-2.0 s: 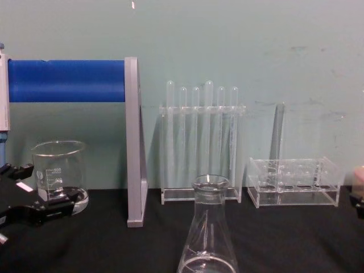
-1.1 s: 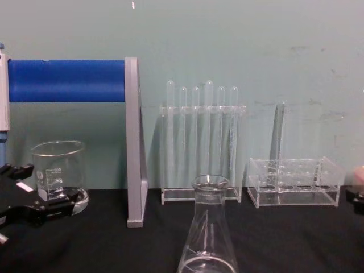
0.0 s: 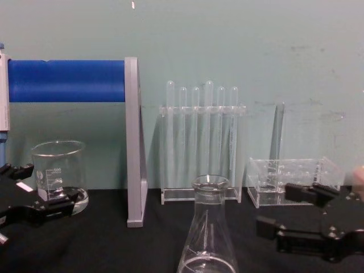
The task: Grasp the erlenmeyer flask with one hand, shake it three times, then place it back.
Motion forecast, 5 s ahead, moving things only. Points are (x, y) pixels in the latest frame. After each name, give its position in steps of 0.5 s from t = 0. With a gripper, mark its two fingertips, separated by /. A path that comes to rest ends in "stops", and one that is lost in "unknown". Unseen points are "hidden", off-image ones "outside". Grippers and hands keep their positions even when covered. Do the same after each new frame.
glass erlenmeyer flask: (209, 242) (209, 242) (209, 242) (209, 242) (209, 242) (209, 242) (209, 242) (209, 241) (210, 239) (210, 237) (230, 181)
robot's right gripper: (260, 222)/(287, 189) (225, 221)/(251, 191) (202, 217)/(229, 189) (188, 217)/(216, 190) (185, 216)/(214, 189) (186, 216)/(215, 189) (186, 215)/(214, 189) (192, 208)/(207, 194) (193, 207)/(207, 195) (197, 201)/(210, 190) (217, 129)/(232, 122)

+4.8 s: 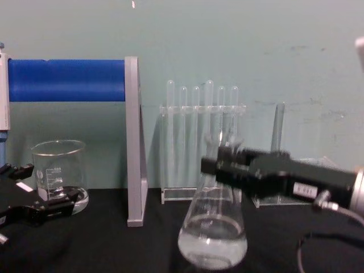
glass erlenmeyer flask: (216, 208) (251, 141) (264, 144) (229, 153) (194, 162) (184, 164) (278, 142) (282, 145) (267, 152) (183, 172) (190, 164)
robot's right gripper: (204, 162)/(219, 153) (246, 92)/(265, 89) (259, 96)/(279, 93) (206, 102)/(225, 97) (138, 119)/(158, 110) (171, 109)/(190, 102) (274, 94)/(294, 90) (323, 94)/(345, 90) (253, 103)/(272, 98) (168, 118)/(189, 111) (171, 113)/(192, 106)

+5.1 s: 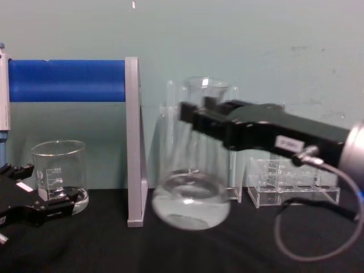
glass erlenmeyer flask: (195, 161) (307, 143) (319, 146) (242, 162) (207, 168) (277, 155) (334, 147) (306, 150) (237, 158) (194, 164) (198, 167)
robot's right gripper: (192, 107)/(212, 101) (308, 95)/(328, 91) (331, 97)/(352, 93) (228, 111)/(248, 105) (187, 116)/(207, 110) (272, 102)/(292, 98) (347, 98)/outside (293, 103)/(313, 99) (205, 110)/(223, 105) (184, 113)/(203, 107) (187, 116)/(206, 109)

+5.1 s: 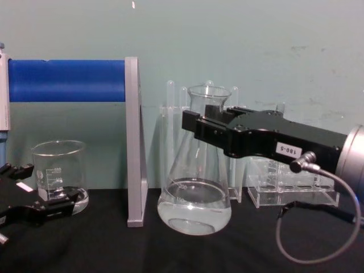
glass erlenmeyer flask: (198, 168) (210, 179) (216, 207) (210, 215) (204, 223) (199, 230) (195, 237) (191, 241) stops
robot's right gripper: (188, 117)/(207, 111) (198, 131)/(217, 124) (202, 160)/(219, 151) (201, 179)/(216, 168) (192, 184)/(206, 173) (181, 193)/(195, 181) (177, 201)/(190, 188) (173, 206)/(187, 193) (171, 209)/(185, 196) stops

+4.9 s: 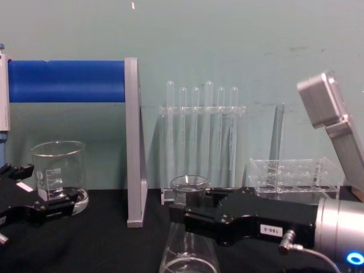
robot's right gripper: (173, 209)/(187, 197) (171, 214)/(189, 198) (165, 220)/(195, 192) (165, 218)/(195, 190) (174, 229)/(203, 198) (216, 243)/(244, 211) (268, 196)/(305, 177) (270, 166)/(312, 157) (262, 185)/(304, 177) (258, 193)/(299, 185) (259, 192)/(299, 184)

